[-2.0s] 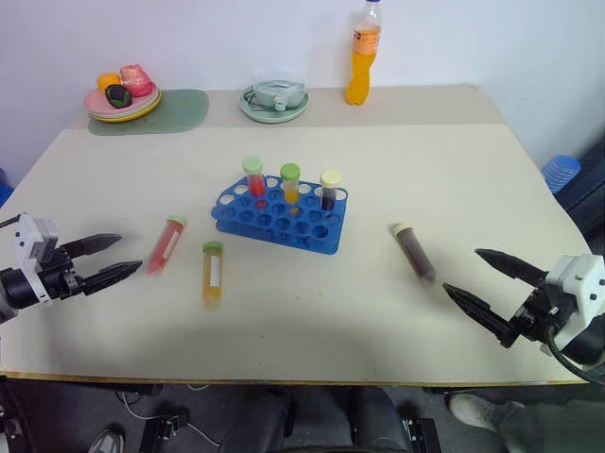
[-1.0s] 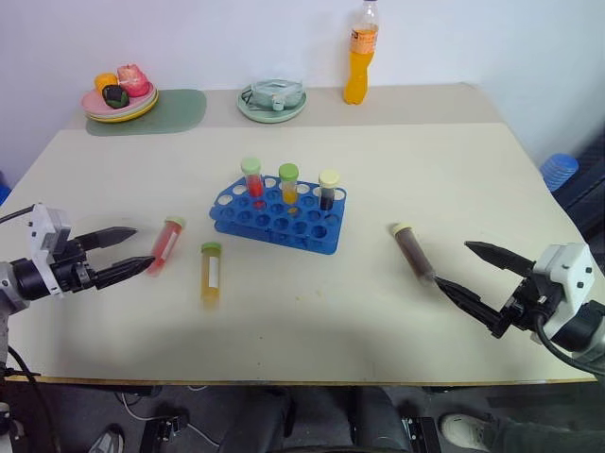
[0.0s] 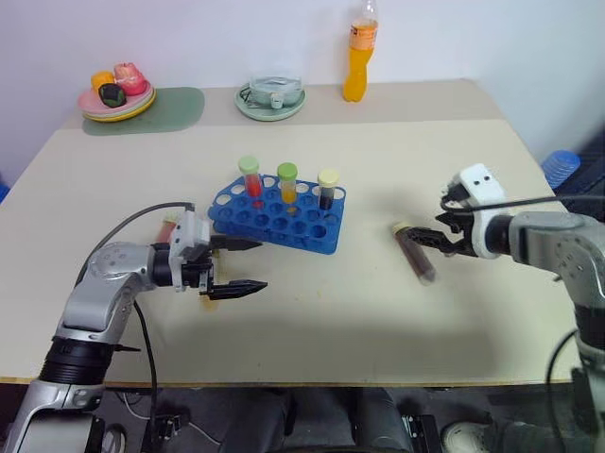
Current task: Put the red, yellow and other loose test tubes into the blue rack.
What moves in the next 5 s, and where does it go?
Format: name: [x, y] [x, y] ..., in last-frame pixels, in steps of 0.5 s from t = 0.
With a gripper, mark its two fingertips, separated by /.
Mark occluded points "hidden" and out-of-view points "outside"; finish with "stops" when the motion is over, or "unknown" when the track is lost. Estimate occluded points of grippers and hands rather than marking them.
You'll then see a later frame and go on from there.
dark brown test tube with cream cap: [414, 253] [412, 251] [385, 232] [350, 209] [330, 206] [311, 203] [297, 202] [296, 207] [294, 212] [296, 223] [299, 223]
yellow test tube with green cap: [210, 277] [209, 276] [209, 276] [209, 276] [204, 278] [199, 281] [194, 283] stops
red test tube with pale green cap: [164, 246] [163, 246] [162, 247] [162, 247] [155, 250] [149, 253] [144, 255] [142, 256] [139, 258] [140, 257] [145, 256]
left gripper: [263, 243]/[268, 284] [278, 248]/[285, 288] [275, 243]/[284, 281] [270, 236]/[283, 272] [255, 228]/[271, 262] [240, 221]/[259, 252] [228, 216]/[249, 246] [224, 217]/[246, 247] [219, 218]/[243, 247] [200, 217]/[230, 232] [154, 253]/[186, 248]
right gripper: [435, 217]/[406, 232] [416, 244]/[393, 248] [390, 220]/[371, 232] [354, 194]/[335, 213] [335, 192]/[316, 207] [317, 189]/[297, 200] [304, 189]/[284, 198] [303, 196]/[282, 205] [302, 202]/[280, 211] [315, 213]/[294, 237] [350, 242]/[343, 277]

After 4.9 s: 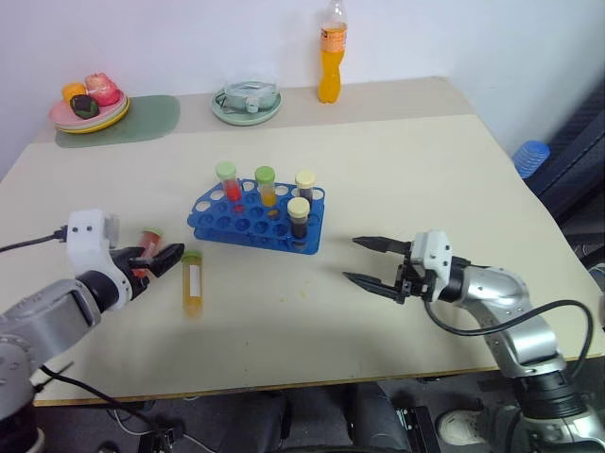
yellow test tube with green cap: [193, 284] [196, 282] [199, 280] [192, 281] [190, 280] [225, 194] [247, 189] [258, 204] [269, 219] stops
red test tube with pale green cap: [144, 257] [148, 255] [153, 252] [155, 252] [151, 252] stops
left gripper: [147, 249]/[184, 244] [181, 268]/[194, 263] [192, 271]/[213, 261] [186, 269]/[206, 264] [184, 269]/[205, 270] [217, 173]/[241, 177] [239, 165]/[265, 174] [253, 176]/[281, 191] [266, 188]/[297, 209] [140, 109]/[179, 110] [115, 210]/[128, 206]
right gripper: [352, 240]/[343, 274] [344, 250]/[342, 290] [346, 248]/[343, 288] [348, 245]/[345, 285] [339, 238]/[337, 277] [349, 239]/[344, 277] [358, 236]/[352, 274] [362, 230]/[355, 269] [366, 225]/[357, 263] [353, 226]/[345, 264] [339, 231]/[334, 270]

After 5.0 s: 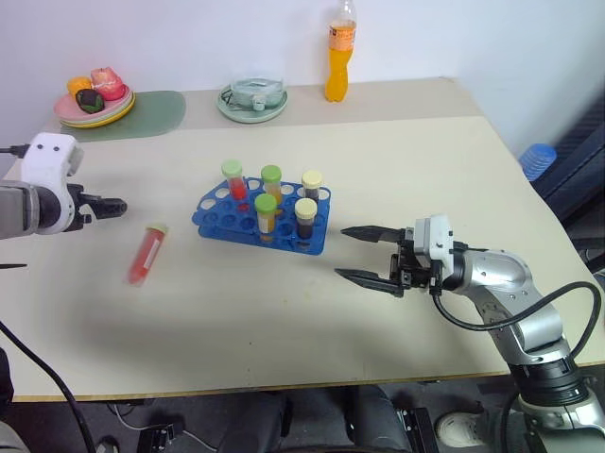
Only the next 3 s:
red test tube with pale green cap: [147, 254] [139, 259] [146, 255] [175, 209] [207, 188] [218, 198] [224, 207]
left gripper: [115, 210]/[128, 206] [138, 241]/[158, 241] [143, 243]/[164, 243] [167, 193]/[190, 197] [197, 172]/[221, 178] [206, 186]/[230, 190] [212, 197]/[236, 200]
right gripper: [339, 231]/[334, 270] [342, 237]/[335, 274] [342, 236]/[334, 274] [342, 235]/[335, 273] [345, 234]/[338, 271] [350, 232]/[343, 270] [354, 231]/[346, 268]

